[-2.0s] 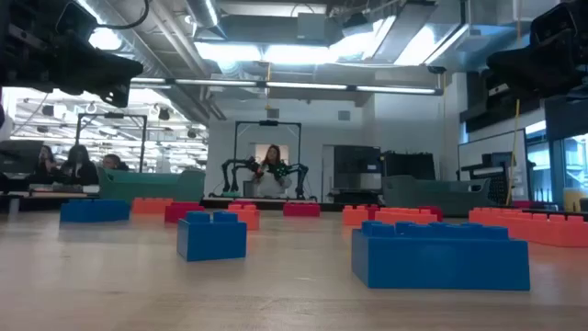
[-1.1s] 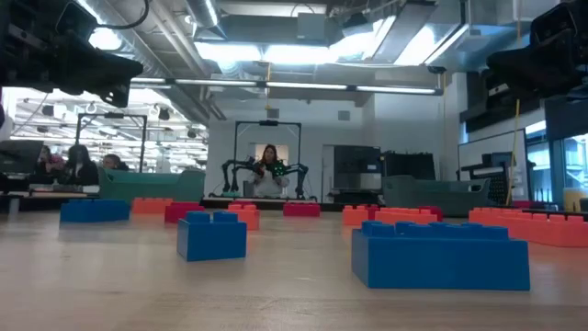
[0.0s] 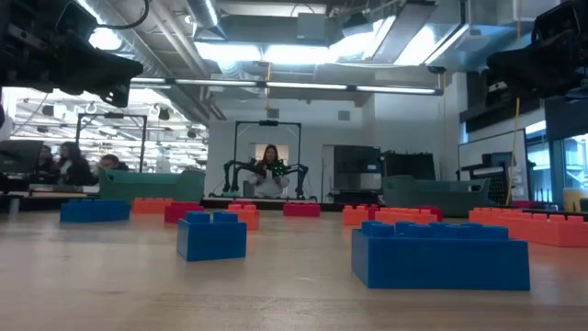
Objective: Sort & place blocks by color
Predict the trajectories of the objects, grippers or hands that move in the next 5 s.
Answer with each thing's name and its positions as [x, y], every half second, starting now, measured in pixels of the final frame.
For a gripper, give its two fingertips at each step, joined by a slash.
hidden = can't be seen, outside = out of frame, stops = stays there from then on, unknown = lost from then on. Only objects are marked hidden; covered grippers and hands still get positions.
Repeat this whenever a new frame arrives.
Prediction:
robot's left gripper: [140, 69]/[140, 69] [146, 26]/[146, 26] [147, 30]/[147, 30] [151, 2]/[151, 2] outside [119, 45]/[125, 35] [115, 96]/[126, 93] [67, 124]/[76, 125] [77, 128]/[85, 129] [82, 130]/[90, 131] [81, 128]/[91, 129]
robot's right gripper: [493, 58]/[490, 60] [493, 58]/[490, 60] [493, 58]/[490, 60] [493, 58]/[490, 60] [493, 58]/[490, 60] [493, 56]/[490, 58] [493, 49]/[490, 51] stops

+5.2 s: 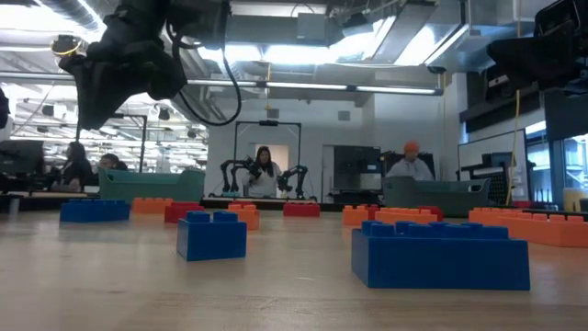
robot's left gripper: [82, 127]/[87, 128] [60, 138]/[67, 140] [33, 148]/[43, 151] [114, 121]/[121, 119] [135, 114]/[144, 112] [137, 114]/[147, 112] [147, 113]/[158, 111] [132, 115]/[157, 113] [133, 115]/[157, 113] [103, 144]/[128, 145] [93, 174]/[117, 175]

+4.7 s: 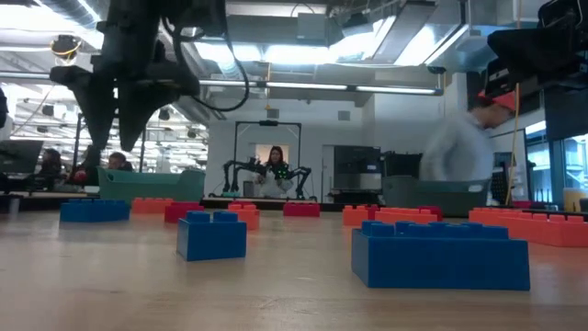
long blue block: [95, 211] [95, 211] [95, 211] [95, 211] [95, 211] [95, 211] [95, 211] [94, 211] [94, 211] [94, 211] [105, 192]
robot's left gripper: [101, 151]/[125, 153] [97, 179]/[121, 181] [91, 187]/[115, 189] [94, 188]/[119, 190] [97, 194]/[121, 196] [100, 194]/[124, 196] [99, 194]/[123, 196] [96, 212]/[120, 216] [82, 225]/[106, 232] [78, 226]/[96, 231] [98, 202]/[115, 206]
robot's right gripper: [495, 35]/[491, 37] [482, 43]/[479, 45] [481, 45]/[479, 46] [481, 45]/[479, 46] [481, 45]/[479, 46] [481, 45]/[479, 46] [481, 45]/[479, 46] [481, 42]/[479, 44] [482, 39]/[479, 40] [483, 34]/[480, 36] [483, 34]/[480, 35]

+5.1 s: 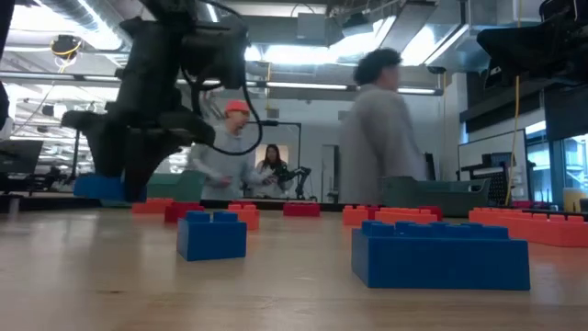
long blue block: [107, 188] [159, 142] [188, 124] [188, 121] [176, 147] [167, 175] hidden hidden hidden hidden hidden
robot's left gripper: [105, 197]/[122, 200] [163, 151]/[177, 151] [195, 129]/[207, 129] [183, 123]/[195, 123] [174, 154]/[186, 155] [163, 182]/[176, 182] [158, 206]/[170, 207] [157, 207]/[175, 208] [161, 181]/[179, 181] [191, 124]/[206, 120] [208, 86]/[221, 76]
robot's right gripper: [483, 34]/[480, 35] [483, 34]/[480, 35] [483, 34]/[480, 35] [483, 34]/[480, 36] [483, 34]/[480, 36] [483, 34]/[480, 36] [483, 34]/[480, 36] [483, 34]/[480, 36] [483, 34]/[480, 36] [483, 34]/[481, 36] [491, 69]/[490, 71]

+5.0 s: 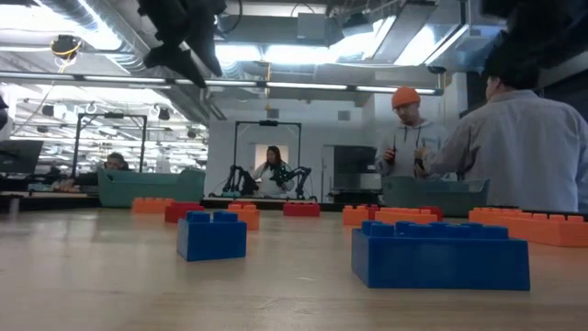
robot's left gripper: [208, 86]/[221, 76] [207, 69]/[218, 57] [196, 41]/[205, 26] [195, 36]/[203, 20] stops
robot's right gripper: [491, 69]/[490, 71] [449, 39]/[449, 42] [431, 76]/[431, 80] [456, 135]/[469, 146] [456, 149]/[473, 157] [480, 170]/[498, 172] [488, 193]/[506, 192] [497, 196]/[512, 194] [493, 208]/[511, 206] [486, 213]/[504, 214] [487, 231]/[506, 232]

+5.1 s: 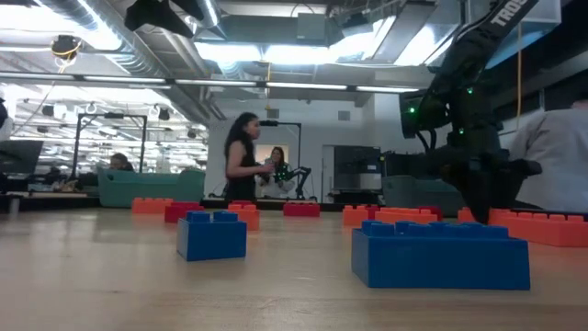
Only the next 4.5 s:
long orange block: [486, 219] [486, 219] [456, 194] [433, 160] [424, 147] hidden hidden hidden hidden hidden
robot's right gripper: [488, 234]/[507, 234] [490, 232]/[505, 231] [457, 201]/[470, 202] [427, 161]/[439, 163] [419, 153]/[432, 156] [426, 186]/[438, 187] [423, 199]/[441, 201] [425, 199]/[449, 201] [433, 187]/[441, 188] [421, 145]/[421, 145]

